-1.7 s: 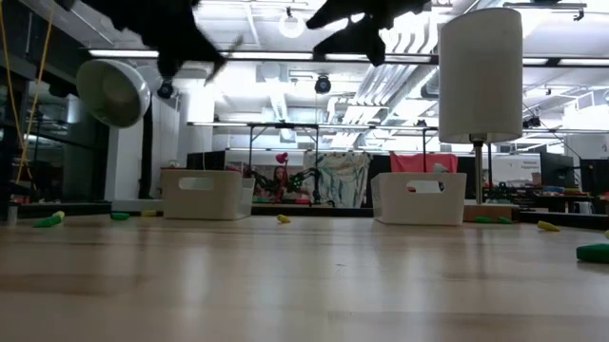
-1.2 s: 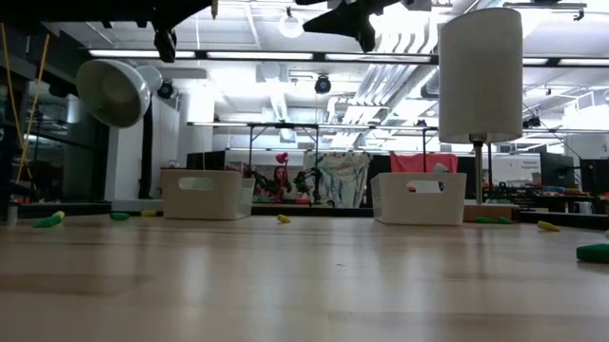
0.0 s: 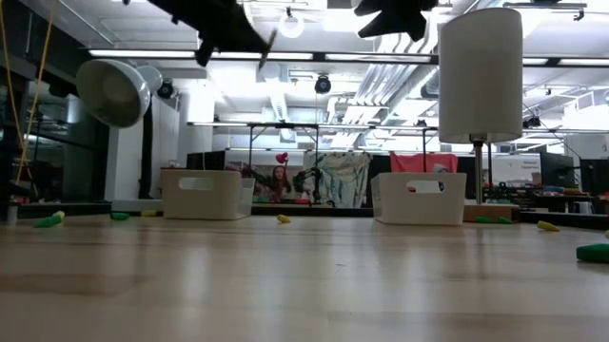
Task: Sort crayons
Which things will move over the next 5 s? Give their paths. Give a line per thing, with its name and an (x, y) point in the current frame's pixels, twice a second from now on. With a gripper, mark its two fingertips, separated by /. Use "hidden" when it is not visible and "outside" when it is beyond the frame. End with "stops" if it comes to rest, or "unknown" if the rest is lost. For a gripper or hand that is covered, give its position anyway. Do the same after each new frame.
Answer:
robot's left gripper: (267, 50)/(267, 50) (228, 148)/(228, 148) (212, 199)/(212, 199) (205, 207)/(205, 207) (204, 208)/(208, 208) (211, 177)/(224, 177) (264, 77)/(273, 66) (283, 13)/outside outside outside outside
robot's right gripper: (357, 16)/(361, 34) (358, 30)/(363, 46) (352, 49)/(362, 63) (347, 63)/(357, 76) (347, 63)/(357, 76) (347, 63)/(357, 76) (349, 53)/(356, 67) (406, 38)/(410, 53) outside/(370, 8) outside outside/(366, 4)

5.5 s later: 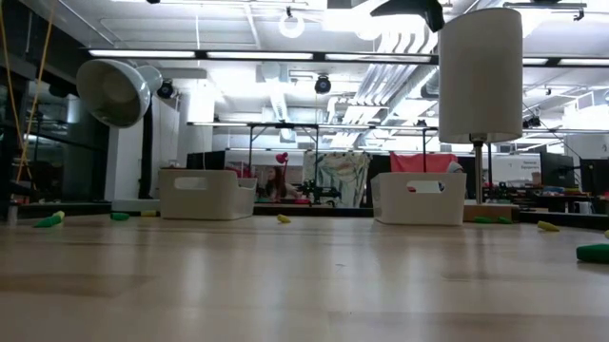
robot's right gripper: outside/(371, 15) outside/(371, 15) outside/(371, 15) outside/(371, 16) (373, 12)/(381, 32) (413, 21)/(416, 41) (460, 12)/(461, 38) (431, 45)/(433, 69) (451, 57)/(451, 80) (464, 66)/(459, 91) (463, 104)/(462, 123)

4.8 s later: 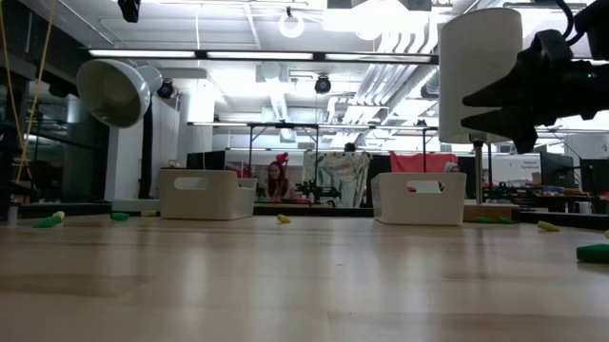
robot's left gripper: outside outside outside outside outside (151, 9)/outside (154, 56)/(154, 56) (146, 69)/(146, 69) stops
robot's right gripper: (463, 103)/(462, 122) (464, 101)/(462, 120) (469, 78)/(465, 99) stops

